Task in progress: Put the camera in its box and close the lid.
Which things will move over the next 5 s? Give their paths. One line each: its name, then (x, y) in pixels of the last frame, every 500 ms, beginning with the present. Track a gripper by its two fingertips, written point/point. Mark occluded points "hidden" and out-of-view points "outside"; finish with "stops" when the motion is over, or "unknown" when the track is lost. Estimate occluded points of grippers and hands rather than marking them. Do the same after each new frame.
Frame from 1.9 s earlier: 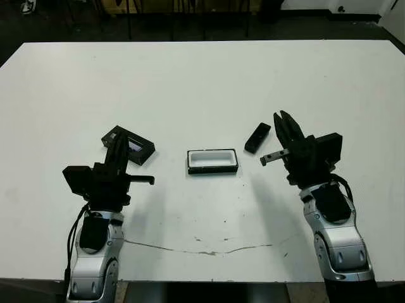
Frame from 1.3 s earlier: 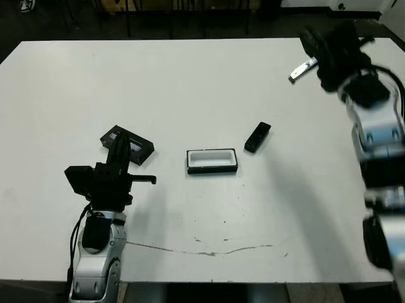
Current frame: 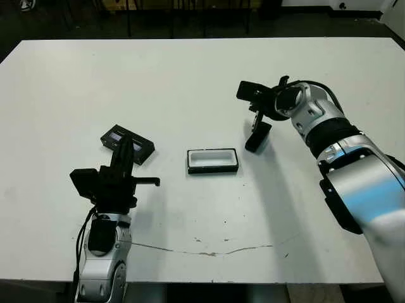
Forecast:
small black camera: (258, 138) (258, 138) (261, 140) (266, 144) (267, 148) (268, 155) (264, 158) stops
right gripper: (256, 119)/(258, 116) (255, 124)/(258, 121) (260, 124)/(262, 121) (267, 127)/(269, 124) (266, 135)/(268, 131) (276, 150)/(277, 146) (279, 160)/(278, 156) (288, 144)/(289, 140) (312, 112)/(317, 107) (288, 144)/(300, 133) (269, 165)/(291, 145)

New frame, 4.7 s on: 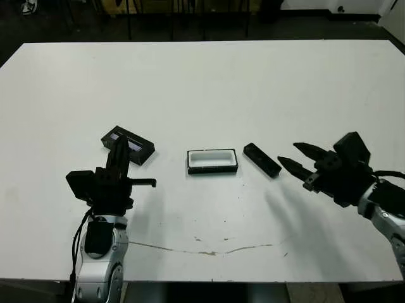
small black camera: (263, 160) (263, 160) (263, 160) (263, 160) (263, 160) (261, 160) (266, 152) (254, 111) (233, 122) (224, 136) (219, 148)
right gripper: (278, 157)/(293, 144) (266, 168)/(291, 146) (257, 175)/(290, 148) (248, 178)/(283, 154) (251, 172)/(275, 159) (258, 171)/(274, 162) (265, 162)/(280, 154) (254, 122)/(268, 109) (238, 131)/(242, 114) (232, 144)/(232, 126) (228, 155)/(228, 136)

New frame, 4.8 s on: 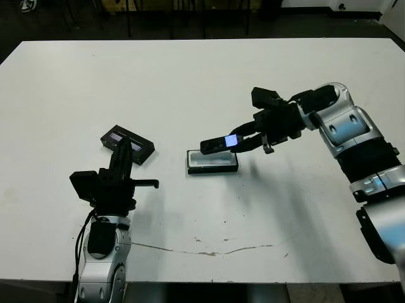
small black camera: (222, 144) (215, 155) (215, 156) (213, 157) stops
left gripper: (123, 138)/(128, 138) (123, 138)/(128, 138) (125, 138)/(130, 138) (125, 139)/(130, 139) (124, 140)/(129, 140) (115, 137)/(120, 137) (104, 134)/(109, 133) (93, 130)/(99, 129) (90, 137)/(94, 137) (86, 144)/(90, 145) (83, 150)/(85, 153)
right gripper: (230, 151)/(231, 133) (225, 160)/(224, 142) (225, 162)/(224, 145) (222, 163)/(220, 146) (221, 167)/(217, 149) (229, 157)/(233, 136) (241, 144)/(254, 119) (252, 131)/(275, 102) (257, 126)/(275, 105) (263, 121)/(274, 107) (268, 116)/(274, 110)

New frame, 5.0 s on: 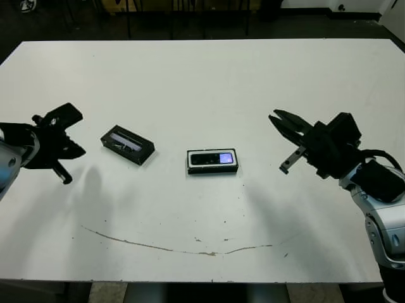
black box lid: (128, 145) (128, 145) (128, 145) (129, 145) (138, 143) (146, 141) (150, 141) (157, 141) stops
left gripper: (83, 150)/(85, 153) (87, 153)/(90, 156) (95, 145)/(98, 148) (101, 140)/(104, 143) (115, 137)/(117, 140) (129, 133)/(131, 136) (135, 130)/(138, 134) (147, 124)/(149, 127) (146, 111)/(149, 114) (123, 56)/(130, 58) (104, 56)/(134, 64)

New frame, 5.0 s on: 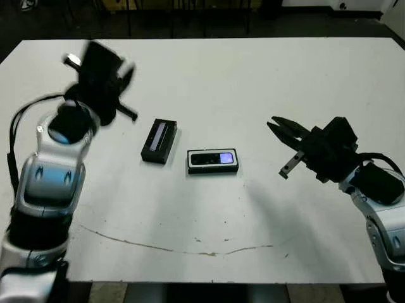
black box lid: (159, 141) (159, 141) (159, 141) (159, 141) (159, 141) (159, 141) (159, 141) (158, 141) (154, 137) (159, 137) (167, 130)
left gripper: (104, 56)/(134, 64) (128, 102)/(159, 117) (134, 114)/(168, 127) (134, 125)/(168, 137) (135, 132)/(170, 142) (137, 138)/(172, 147) (139, 145)/(173, 152) (142, 142)/(167, 150) (139, 138)/(161, 148) (143, 136)/(165, 149) (151, 126)/(171, 145)
right gripper: (266, 122)/(271, 117) (266, 123)/(271, 118) (264, 126)/(269, 121) (263, 128)/(267, 122) (263, 129)/(267, 124) (263, 130)/(267, 126) stops

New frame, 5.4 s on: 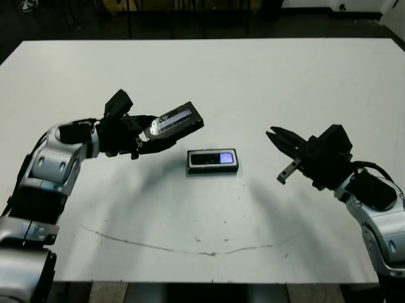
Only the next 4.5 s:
black box lid: (173, 124) (180, 143) (187, 150) (192, 155) (195, 156) (200, 157) (207, 158) (218, 158) (220, 158) (220, 160)
left gripper: (158, 117)/(176, 142) (166, 133)/(180, 158) (171, 141)/(184, 164) (175, 147)/(187, 168) (179, 147)/(190, 171) (185, 148)/(194, 175) (193, 147)/(199, 176) (203, 147)/(209, 175) (205, 146)/(211, 175) (208, 147)/(210, 176)

